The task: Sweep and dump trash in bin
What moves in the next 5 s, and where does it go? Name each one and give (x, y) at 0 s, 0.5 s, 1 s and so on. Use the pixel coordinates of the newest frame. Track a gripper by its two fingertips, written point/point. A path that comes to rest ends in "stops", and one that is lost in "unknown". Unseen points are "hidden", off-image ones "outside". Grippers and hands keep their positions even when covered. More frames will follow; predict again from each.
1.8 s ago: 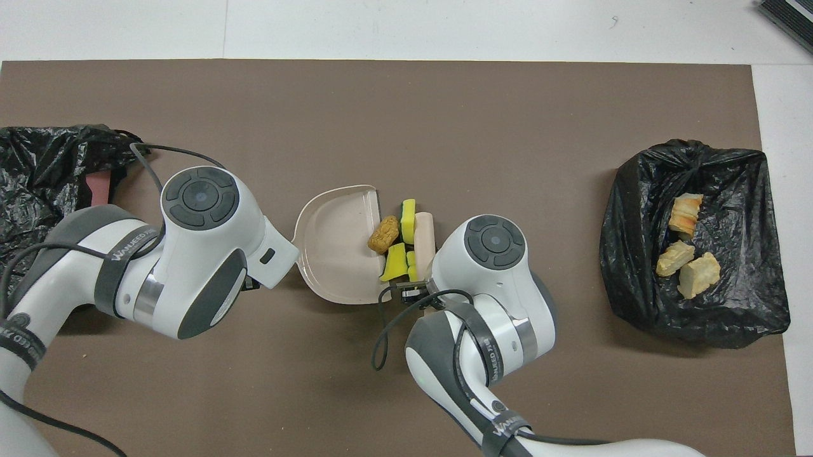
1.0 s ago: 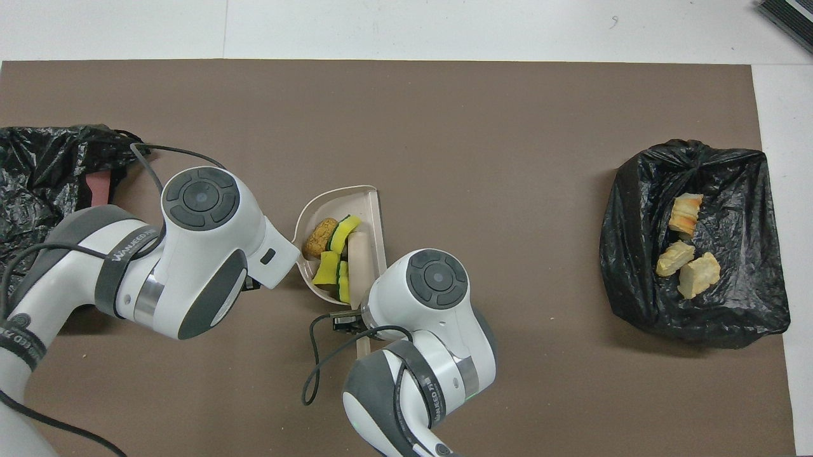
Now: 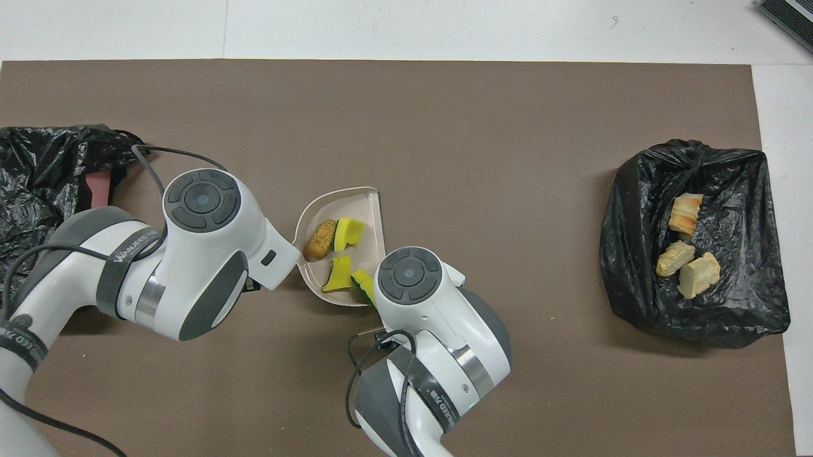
beige dustpan: (325, 246) (306, 234) (253, 225) (135, 220) (28, 208) (3, 200) (3, 201) hidden hidden hidden (1, 185)
beige hand brush: hidden hidden (397, 344) (356, 378) stops
brown bread nugget: (321, 240) (297, 225) (244, 214) (130, 209) (14, 207) hidden hidden hidden (8, 246) stops
yellow sponge piece: (348, 232) (326, 221) (275, 214) (160, 208) (41, 201) (1, 189) hidden hidden (43, 253) stops
yellow sponge piece: (338, 274) (313, 261) (259, 255) (151, 255) (44, 252) hidden hidden hidden hidden hidden hidden
yellow sponge piece: (365, 287) (346, 276) (292, 272) (180, 272) (73, 264) (21, 252) (12, 258) (9, 284) stops
robot's left gripper: (255, 263)/(253, 247) (227, 246)/(227, 230) (142, 235)/(143, 217) (41, 236)/(41, 217) outside outside outside outside outside outside outside
robot's right gripper: (427, 343)/(414, 345) (431, 347)/(418, 350) (400, 372)/(386, 373) (367, 398)/(354, 399) (366, 397)/(353, 398) (379, 392)/(332, 394) (383, 374)/(330, 374) (453, 320)/(395, 325) (533, 253)/(475, 263) (641, 211)/(580, 223) (725, 203)/(660, 205)

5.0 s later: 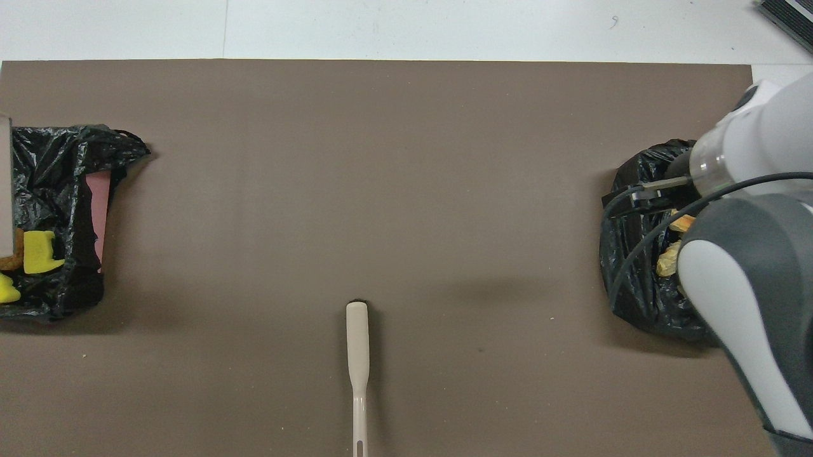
beige dustpan: (1, 185) (50, 163) (140, 150) (253, 148) (331, 161) (362, 170) stops
robot's left gripper: outside outside (126, 217)/(111, 207) (273, 212)/(256, 209) (350, 222)/(334, 222) (379, 231)/(363, 232) (374, 234)/(357, 235) (381, 228)/(341, 226) (287, 208)/(229, 202) (129, 215)/(57, 206) (75, 203)/(2, 193)
robot's right gripper: (729, 204)/(664, 205) (785, 200)/(713, 198) (797, 212)/(724, 205) stops

